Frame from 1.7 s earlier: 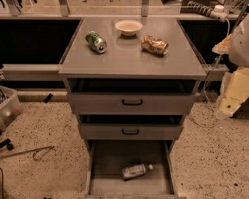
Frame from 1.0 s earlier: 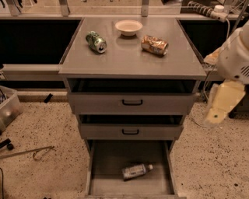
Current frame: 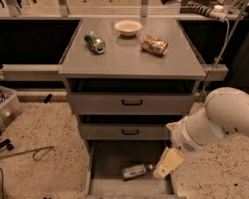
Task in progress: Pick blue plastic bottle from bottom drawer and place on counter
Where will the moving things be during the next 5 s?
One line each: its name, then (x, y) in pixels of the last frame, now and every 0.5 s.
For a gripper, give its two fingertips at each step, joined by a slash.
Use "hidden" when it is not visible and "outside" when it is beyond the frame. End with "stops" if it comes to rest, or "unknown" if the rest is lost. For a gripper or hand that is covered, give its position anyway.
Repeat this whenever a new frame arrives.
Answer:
robot gripper: (157, 176)/(167, 126) (155, 179)/(165, 128) (146, 187)/(154, 139) (134, 193)/(141, 150) (130, 194)/(138, 152) (129, 192)/(138, 151) (132, 180)/(143, 146) (136, 170)/(147, 141) (134, 171)/(144, 143) (132, 176)/(140, 148) (130, 180)/(138, 152)

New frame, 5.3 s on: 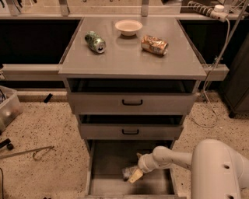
clear plastic bottle with blue label: (137, 171) (137, 171) (137, 171) (137, 171) (136, 172) (135, 172) (137, 169) (137, 170) (145, 174) (145, 170) (145, 161)
robot gripper: (130, 182)/(137, 154) (129, 181)/(137, 155) (128, 182)/(137, 156) (128, 182)/(136, 159) (129, 180)/(134, 162) (130, 177)/(134, 164) (132, 173)/(136, 160) (133, 176)/(137, 161) (140, 181)/(145, 166) (140, 177)/(145, 162) (140, 169)/(145, 152)

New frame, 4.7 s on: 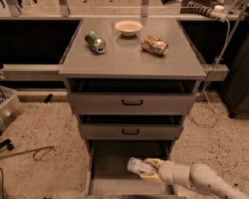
clear plastic bottle with blue label: (146, 168) (144, 157) (143, 146) (143, 128) (146, 95) (149, 63) (147, 50) (141, 43) (134, 34) (129, 30) (132, 43)
robot gripper: (140, 176)/(145, 160) (139, 165)/(144, 149) (139, 154)/(143, 137) (139, 137)/(144, 118) (142, 105)/(147, 85) (144, 74)/(150, 51) (143, 61)/(148, 38) (137, 55)/(143, 32) (130, 44)/(134, 21) (126, 40)/(127, 18) (130, 52)/(128, 31)

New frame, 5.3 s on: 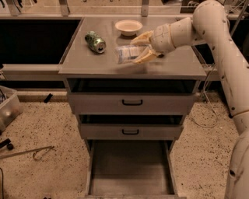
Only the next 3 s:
clear plastic bottle with blue label: (135, 53) (129, 56) (125, 58) (120, 59) stops
robot gripper: (133, 62)/(131, 42) (128, 65)/(126, 45) (124, 66)/(121, 47) (120, 67)/(117, 47) stops

